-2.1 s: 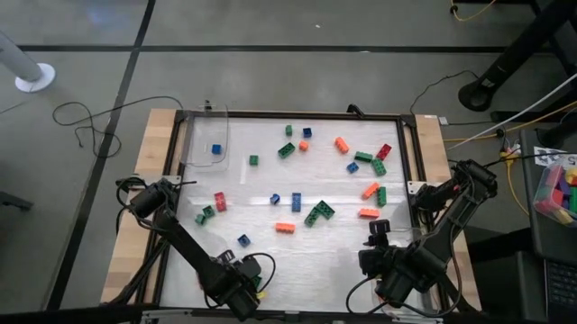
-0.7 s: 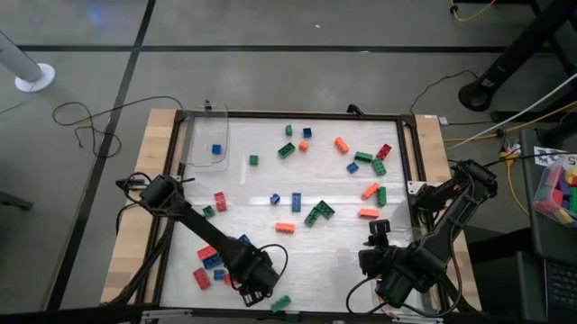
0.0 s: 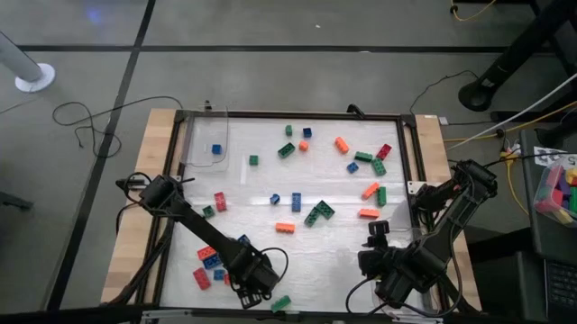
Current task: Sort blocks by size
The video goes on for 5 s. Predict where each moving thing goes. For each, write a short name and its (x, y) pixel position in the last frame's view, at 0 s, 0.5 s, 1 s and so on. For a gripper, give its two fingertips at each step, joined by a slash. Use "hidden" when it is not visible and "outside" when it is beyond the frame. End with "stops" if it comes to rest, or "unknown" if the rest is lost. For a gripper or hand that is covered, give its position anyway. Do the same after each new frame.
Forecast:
thick orange brick: (234, 281) (234, 281) hidden hidden hidden (241, 275) (303, 252) (339, 247) (352, 229) (353, 222) (352, 232)
robot's left gripper: (242, 279)/(245, 290) (240, 278)/(244, 293) (226, 270)/(229, 286) (235, 268)/(236, 284) (238, 265)/(240, 281) (250, 265)/(251, 272) (304, 255)/(305, 262) (345, 241)/(344, 251) (357, 220)/(357, 229) (358, 215)/(358, 225) (357, 223)/(356, 233)
robot's right gripper: (365, 257)/(363, 245) (365, 257)/(364, 245) (365, 257)/(364, 245) (365, 257)/(363, 245) (364, 260)/(362, 247) (361, 257)/(359, 245) (344, 268)/(345, 256) (347, 263)/(351, 251) (342, 246)/(348, 235) (350, 255)/(357, 244) (357, 253)/(364, 242)

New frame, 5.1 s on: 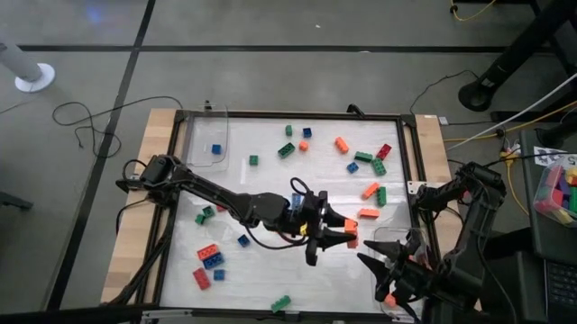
thick orange brick: (352, 234) (352, 231) (345, 233) (332, 236) (329, 242) (325, 255) (326, 261) stops
robot's left gripper: (357, 223)/(356, 234) (356, 222)/(355, 232) (344, 225)/(344, 236) (332, 228)/(332, 239) (330, 237)/(329, 248) (325, 255)/(323, 266) (330, 253)/(327, 264) (330, 260)/(326, 271) (332, 258)/(329, 269) (332, 258)/(328, 269) (328, 248)/(323, 266)
robot's right gripper: (357, 252)/(363, 241) (344, 231)/(352, 221) (367, 227)/(373, 214) (367, 219)/(370, 211) (355, 249)/(354, 239) (347, 255)/(339, 244) (348, 267)/(338, 258) (338, 258)/(330, 247) (337, 263)/(328, 253) (332, 271)/(324, 263) (331, 269)/(326, 264)

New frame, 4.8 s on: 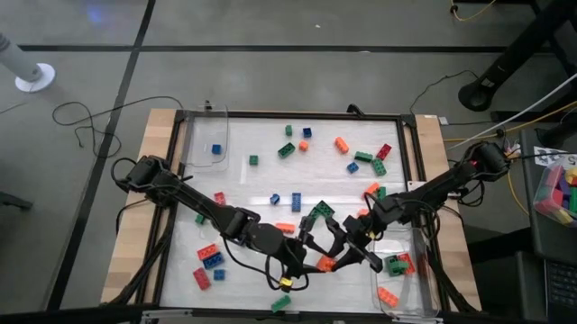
thick orange brick: (326, 264) (337, 256) (376, 255) (396, 259) (406, 264) (408, 265) (408, 263) hidden (408, 263) stops
long orange brick: (285, 228) hidden (285, 228) (285, 228) hidden hidden (310, 234) (330, 241) (328, 248) stops
long green brick: (398, 265) (398, 265) (398, 265) (398, 268) (404, 288) (406, 293) stops
robot's left gripper: (330, 256)/(326, 270) (300, 236)/(296, 253) (274, 229)/(274, 245) (284, 223)/(285, 238) (285, 217)/(286, 231) (284, 220)/(284, 229) (309, 235)/(310, 239) (331, 241)/(331, 247) (329, 244)/(329, 249) (330, 246)/(330, 252) (332, 246)/(331, 254)
robot's right gripper: (330, 270)/(325, 265) (341, 260)/(337, 255) (379, 259)/(379, 255) (399, 259)/(401, 252) (399, 261)/(401, 254) (383, 256)/(383, 249) (359, 241)/(360, 231) (345, 244)/(346, 234) (336, 250)/(336, 240) (336, 254)/(335, 244) (332, 250)/(331, 244)

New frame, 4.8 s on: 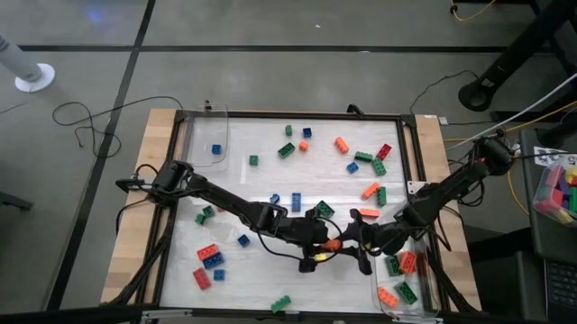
long orange brick: (331, 246) (334, 253) (363, 254) (393, 255) (383, 252) stops
small blue brick: (275, 199) (275, 199) hidden hidden hidden hidden hidden (278, 199) hidden hidden (221, 162)
robot's left gripper: (332, 246)/(332, 252) (323, 243)/(321, 255) (301, 220)/(301, 233) (289, 208)/(291, 220) (281, 201)/(284, 212) (271, 193)/(277, 203) (269, 191)/(274, 198) (275, 188)/(277, 191) (237, 147)/(240, 151) (213, 136)/(218, 141) (214, 139)/(219, 143)
robot's right gripper: (332, 250)/(331, 241) (336, 258)/(335, 252) (373, 272)/(371, 267) (399, 256)/(400, 251) (398, 255)/(400, 248) (390, 249)/(393, 242) (372, 245)/(372, 237) (353, 198)/(357, 191) (347, 184)/(353, 178) stops

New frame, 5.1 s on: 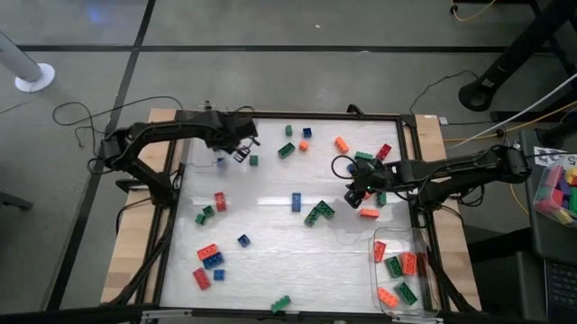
small green brick: (253, 160) hidden hidden hidden hidden hidden hidden hidden hidden hidden (210, 165)
robot's left gripper: (225, 139)/(230, 143) (252, 144)/(256, 151) (254, 156)/(255, 166) (252, 153)/(252, 163) (256, 156)/(257, 162) (232, 148)/(233, 155) (207, 132)/(213, 141) (201, 135)/(208, 145) stops
robot's right gripper: (347, 186)/(352, 179) (347, 190)/(352, 184) (347, 191)/(352, 184) (346, 190)/(352, 184) (339, 200)/(341, 192) (336, 203)/(339, 196) (334, 210)/(337, 204) stops

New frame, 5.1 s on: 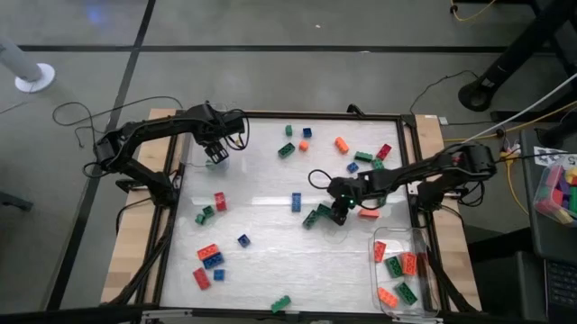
long green brick: (325, 212) (326, 212) (340, 216) (371, 234) (390, 257) stops
robot's left gripper: (202, 134)/(209, 145) (205, 135)/(212, 145) (241, 143)/(249, 152) (314, 179)/(316, 192) (362, 220)/(362, 234) (383, 227)/(385, 242) (380, 233)/(381, 248) stops
robot's right gripper: (331, 211)/(335, 205) (331, 211)/(332, 210) (345, 217)/(345, 216) (375, 235)/(375, 235) (392, 254)/(392, 253) (394, 256)/(394, 255) (390, 253)/(390, 253) (393, 255)/(393, 254) stops

